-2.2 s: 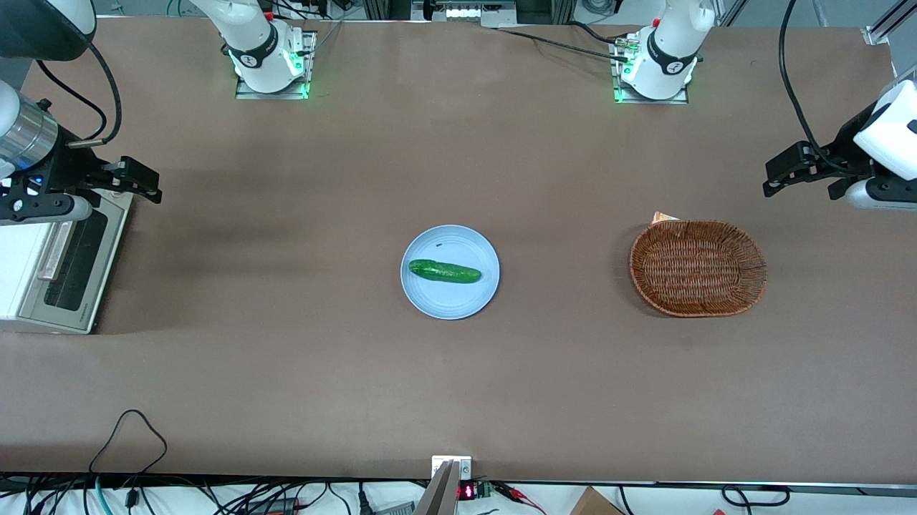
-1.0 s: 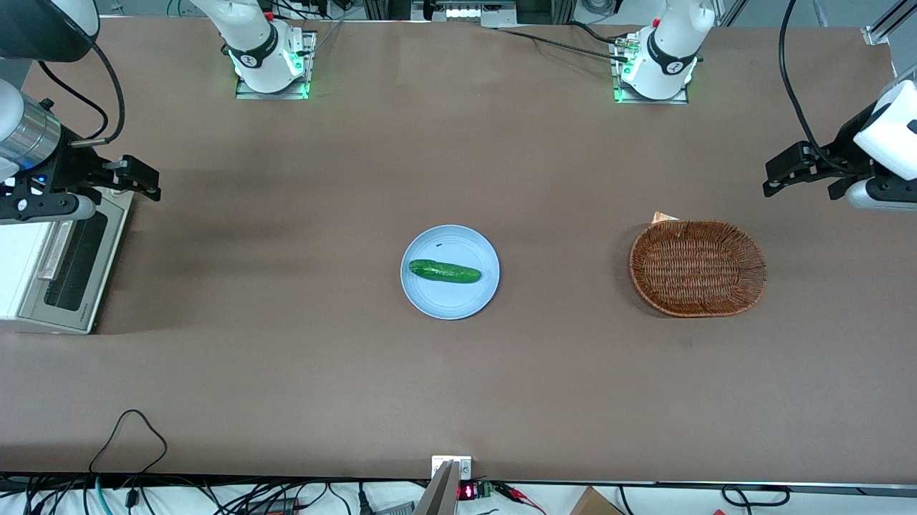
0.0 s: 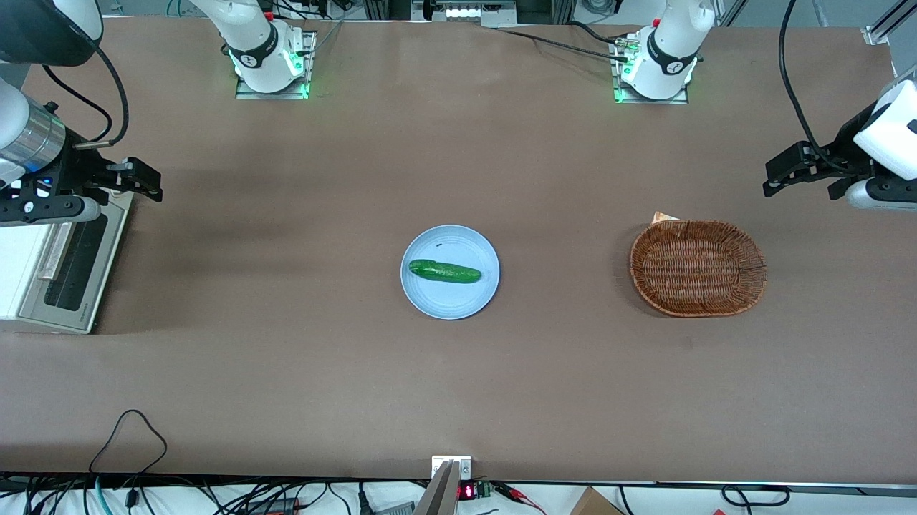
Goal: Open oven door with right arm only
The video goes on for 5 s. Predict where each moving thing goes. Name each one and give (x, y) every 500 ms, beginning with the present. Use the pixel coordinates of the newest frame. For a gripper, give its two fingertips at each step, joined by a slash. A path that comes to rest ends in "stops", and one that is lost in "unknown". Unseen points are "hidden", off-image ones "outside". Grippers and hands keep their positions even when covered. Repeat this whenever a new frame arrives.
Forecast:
oven door with glass window: (76, 259) (76, 259) (76, 259) (76, 259) (76, 259) (76, 259) (76, 259) (76, 259) (77, 259) (79, 259) (100, 259)
left gripper: (160, 199)/(160, 176) (154, 200)/(152, 174) (149, 203)/(148, 172) (142, 215)/(146, 187) (116, 234)/(123, 212) (74, 254)/(80, 234) (59, 259)/(64, 243) (57, 259)/(62, 243) (58, 259)/(64, 243) (62, 259)/(67, 243) (97, 261)/(103, 245)

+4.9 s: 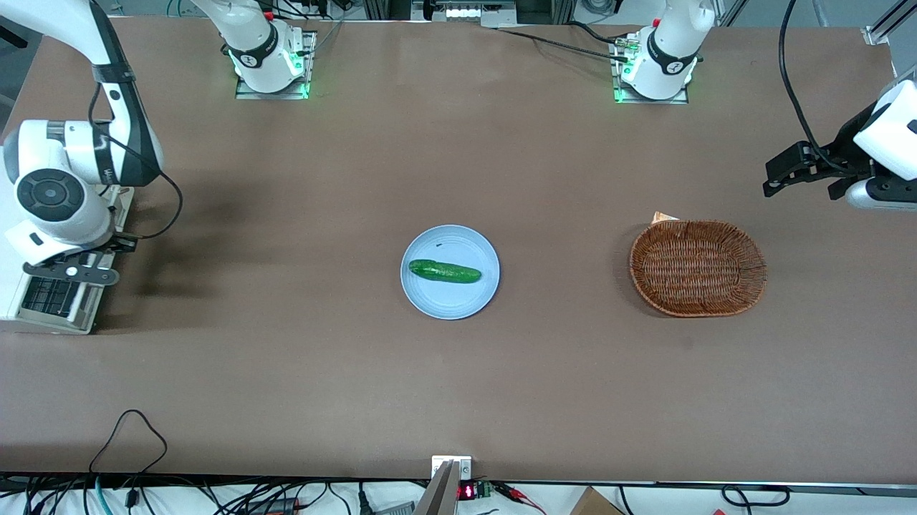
oven door with glass window: (99, 259) (110, 261) (119, 264) (128, 267) (135, 270) stops
left gripper: (95, 260)/(100, 245) (113, 264)/(119, 248) (132, 268)/(137, 253) (150, 273)/(155, 257) (165, 278)/(170, 262) (170, 280)/(174, 264) (175, 281)/(179, 265) (181, 280)/(186, 264) (188, 272)/(195, 255) (192, 263)/(200, 244) (182, 239)/(185, 219)

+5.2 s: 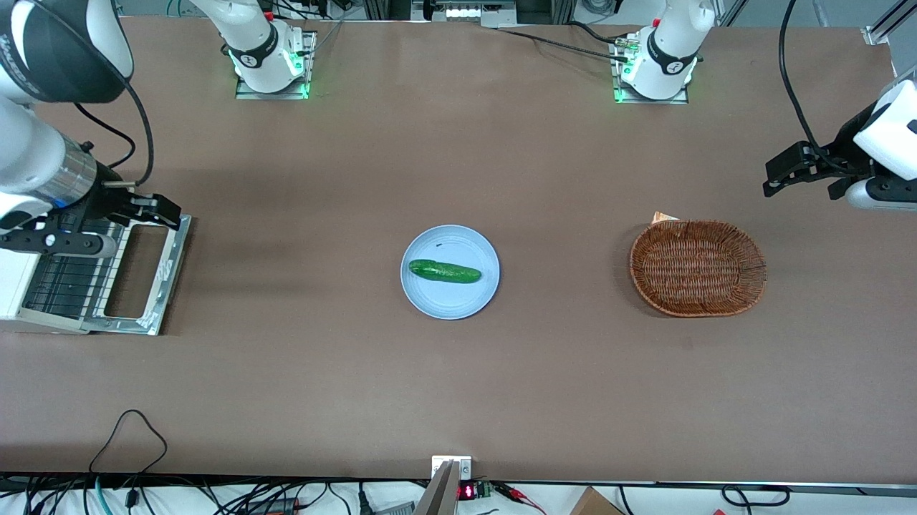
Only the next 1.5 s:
left gripper: (178, 229)/(179, 209) (180, 219)/(180, 196) (176, 210)/(176, 186) (175, 209)/(175, 185)

